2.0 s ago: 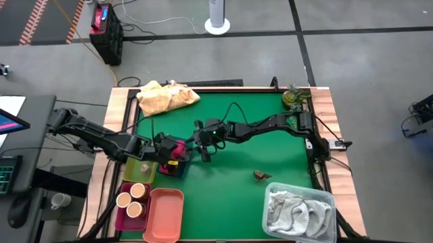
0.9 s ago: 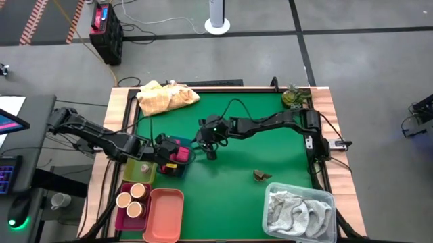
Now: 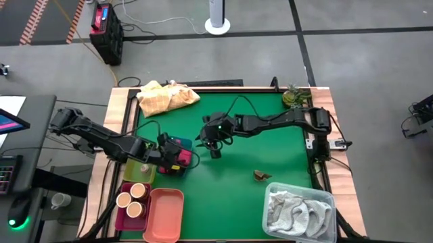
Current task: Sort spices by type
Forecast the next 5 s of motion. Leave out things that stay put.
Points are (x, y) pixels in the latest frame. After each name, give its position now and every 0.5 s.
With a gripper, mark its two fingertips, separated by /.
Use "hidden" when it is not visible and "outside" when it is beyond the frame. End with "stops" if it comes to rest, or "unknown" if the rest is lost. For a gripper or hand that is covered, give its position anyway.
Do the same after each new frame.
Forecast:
brown dried spice piece: (261, 175) (261, 175) (261, 175) hidden hidden hidden (209, 167) (198, 162) (192, 157) (189, 167) (177, 196)
robot's left gripper: (178, 148)/(183, 161) (181, 146)/(185, 160) (185, 144)/(189, 158) (186, 141)/(190, 156) (186, 141)/(191, 155) (187, 142)/(191, 156) (193, 148)/(195, 164) (197, 149)/(199, 165) (198, 146)/(199, 154) (195, 161)/(195, 161) (181, 203)/(181, 203)
robot's right gripper: (196, 148)/(195, 141) (216, 152)/(213, 144) (245, 167)/(245, 155) (255, 177)/(256, 165) (257, 177)/(259, 166) (260, 172)/(261, 170) (229, 166)/(229, 166) (205, 158)/(205, 158) (199, 158)/(199, 157) (206, 159)/(205, 153) (208, 161)/(207, 154)

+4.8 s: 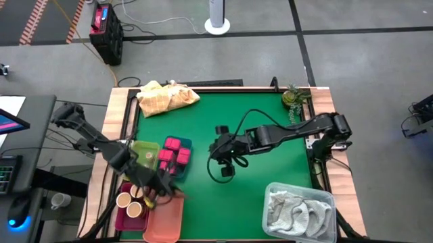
brown dried spice piece: (179, 194) (175, 198) (176, 194) (175, 195) (179, 194) (181, 191) (177, 183) (173, 186) (172, 198) (171, 202) (173, 198)
robot's left gripper: (183, 192)/(183, 192) (180, 202)/(180, 202) (179, 195)/(179, 195) (178, 195)/(178, 195) (178, 188)/(178, 196) (184, 181)/(185, 190) (179, 178)/(180, 188) (178, 181)/(178, 184) (173, 198)/(173, 198) (170, 203)/(170, 203) (172, 198)/(172, 198)
robot's right gripper: (211, 158)/(210, 152) (205, 179)/(204, 172) (196, 201)/(193, 190) (186, 196)/(184, 187) (188, 186)/(188, 186) (185, 184)/(185, 184) (183, 180)/(183, 180) (184, 183)/(183, 182) (187, 196)/(186, 189) (201, 196)/(198, 184) (209, 191)/(206, 179)

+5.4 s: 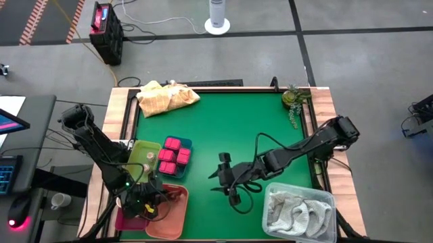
robot's left gripper: (172, 195)/(172, 199) (171, 194)/(171, 203) (173, 179)/(173, 189) (181, 166)/(181, 174) (172, 134)/(173, 140) (174, 139)/(174, 145) (175, 137)/(175, 142) (175, 138)/(176, 143) (175, 136)/(176, 141) (175, 136)/(175, 141) (175, 140)/(176, 145)
robot's right gripper: (212, 190)/(210, 179) (212, 190)/(210, 179) (225, 176)/(225, 165) (247, 153)/(248, 144) (261, 132)/(262, 122) (257, 127)/(260, 117) (259, 126)/(260, 118) (262, 126)/(264, 118) (261, 127)/(264, 119) (261, 133)/(264, 126) (263, 139)/(266, 131)

